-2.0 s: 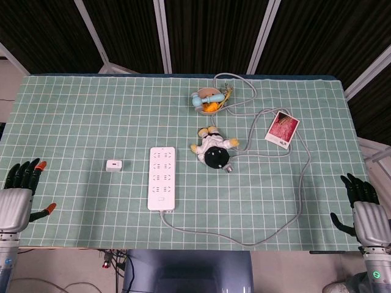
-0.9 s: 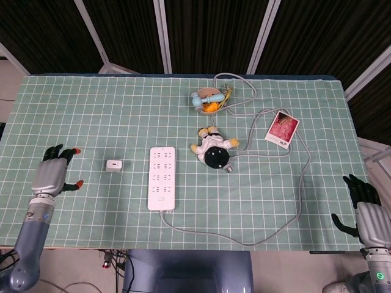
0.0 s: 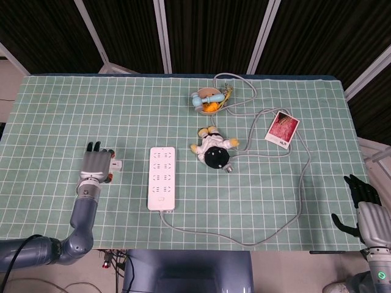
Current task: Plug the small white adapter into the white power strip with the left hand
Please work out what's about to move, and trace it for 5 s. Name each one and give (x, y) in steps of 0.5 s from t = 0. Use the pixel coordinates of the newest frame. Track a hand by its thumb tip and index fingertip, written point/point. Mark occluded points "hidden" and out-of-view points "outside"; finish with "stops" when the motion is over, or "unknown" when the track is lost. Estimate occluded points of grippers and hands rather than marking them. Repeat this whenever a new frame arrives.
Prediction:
small white adapter: (114, 165) (114, 165) (115, 163) (125, 158) (142, 157) (152, 160) (157, 161) stops
left robot hand: (111, 175)/(113, 154) (114, 174)/(116, 156) (117, 171)/(119, 156) (126, 164)/(128, 150) (143, 164)/(145, 150) (153, 166)/(156, 153) (159, 167)/(162, 154) (162, 168)/(164, 155) (162, 169)/(164, 156) (158, 169)/(161, 156) (159, 169)/(161, 157)

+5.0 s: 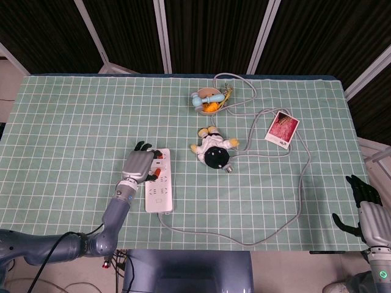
small white adapter: (158, 164) (153, 168) (152, 169) (151, 170) hidden hidden hidden hidden hidden hidden hidden
white power strip: (158, 180) (155, 184) stops
left robot hand: (159, 169)/(161, 156) (155, 173)/(157, 161) (153, 178)/(154, 146) (159, 174)/(157, 140) (172, 169)/(161, 169) (175, 174)/(162, 173) (173, 176)/(159, 176) (178, 180)/(163, 178) (174, 177)/(158, 175) (170, 179)/(154, 177) (169, 178)/(153, 176)

